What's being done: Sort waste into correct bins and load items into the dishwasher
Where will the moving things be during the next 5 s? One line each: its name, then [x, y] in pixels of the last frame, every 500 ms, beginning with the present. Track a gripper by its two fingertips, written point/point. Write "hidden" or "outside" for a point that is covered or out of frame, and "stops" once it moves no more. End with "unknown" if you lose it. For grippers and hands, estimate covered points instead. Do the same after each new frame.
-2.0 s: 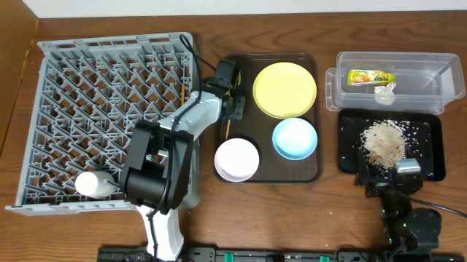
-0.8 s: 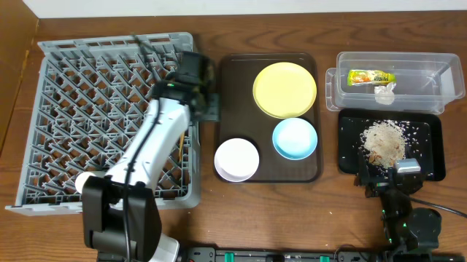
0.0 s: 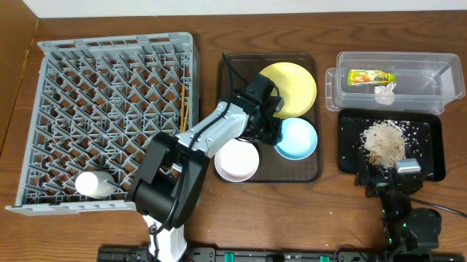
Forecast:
light blue bowl: [295, 138] [297, 140] [291, 144] [222, 113] [153, 81] [149, 80] [161, 87] [173, 94] [176, 96] stops
left gripper: [268, 135]/[279, 139] [271, 136]/[281, 139] [268, 138]/[276, 141] [207, 109]/[214, 113] [146, 79]/[152, 85] [157, 79]/[164, 85] [185, 86]/[195, 92] [214, 93]/[227, 100] [220, 118]/[233, 124] [220, 147]/[233, 152] [223, 149]/[234, 153]

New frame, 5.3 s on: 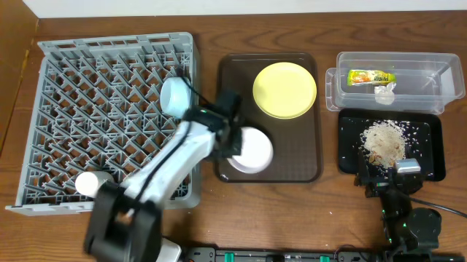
pale pink bowl: [250, 150] [133, 119] [144, 128] [156, 136] [167, 145] [167, 145] [167, 145] [167, 145] [167, 145] hidden [167, 145]
yellow plate: [285, 90] [285, 90] [285, 90] [285, 90] [285, 90] [285, 90] [284, 96] [282, 105] [284, 105] [259, 96] [201, 89]
left gripper: [225, 146]/[234, 149] [129, 128]/[136, 132] [158, 131]/[167, 135] [186, 133]/[198, 139] [215, 136]/[229, 143] [240, 111]/[255, 114] [251, 107]/[261, 106] [253, 113]/[258, 106] [254, 112]/[259, 105] [225, 104]/[231, 98] [170, 98]/[176, 94]

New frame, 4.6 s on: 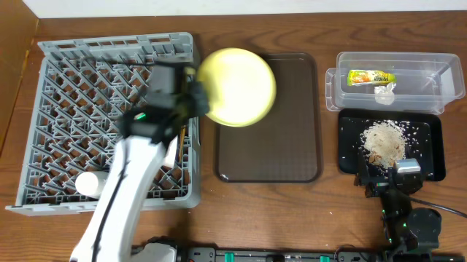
yellow plate: [236, 87] [188, 89] [140, 92] [132, 98] stops
left gripper: [202, 100]/[207, 95] [159, 97]/[164, 93] [115, 94]/[122, 91] [124, 93]/[128, 81] [180, 120]/[202, 121] [186, 124]/[220, 124] [166, 123]/[204, 121] [149, 134]/[187, 132] [159, 149]/[197, 148] stops

